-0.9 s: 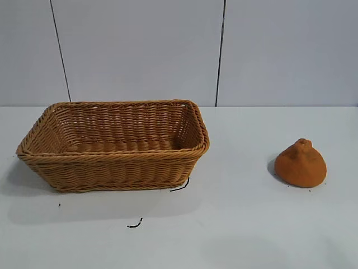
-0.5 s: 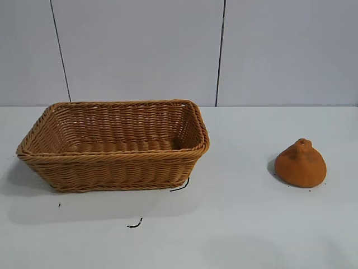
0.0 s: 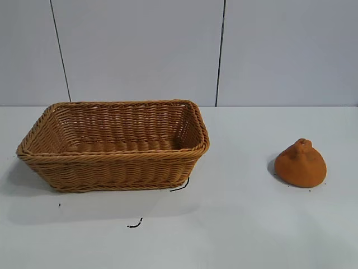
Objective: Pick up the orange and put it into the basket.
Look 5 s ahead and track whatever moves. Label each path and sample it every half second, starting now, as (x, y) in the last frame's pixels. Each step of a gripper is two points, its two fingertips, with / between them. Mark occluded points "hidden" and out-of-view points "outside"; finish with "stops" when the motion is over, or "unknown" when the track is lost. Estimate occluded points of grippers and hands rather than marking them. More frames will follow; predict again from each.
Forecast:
orange with knobbed top: (300, 164) (300, 164) (300, 164) (300, 157) (299, 120) (299, 82) (273, 71) (210, 99) (147, 126) (136, 148) (136, 150)
black robot gripper: outside outside outside (288, 127)/(336, 127) (290, 103)/(325, 101) (292, 79)/(315, 74) (269, 75)/(283, 69) (207, 103)/(219, 96) (145, 132)/(155, 123) (118, 110)/(162, 99) (181, 66)/(226, 60)

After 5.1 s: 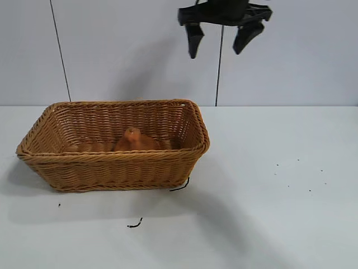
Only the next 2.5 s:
black robot gripper: (193, 58)/(237, 54) (266, 53)/(311, 52) (266, 51)/(311, 53) (318, 100)/(348, 100) outside outside

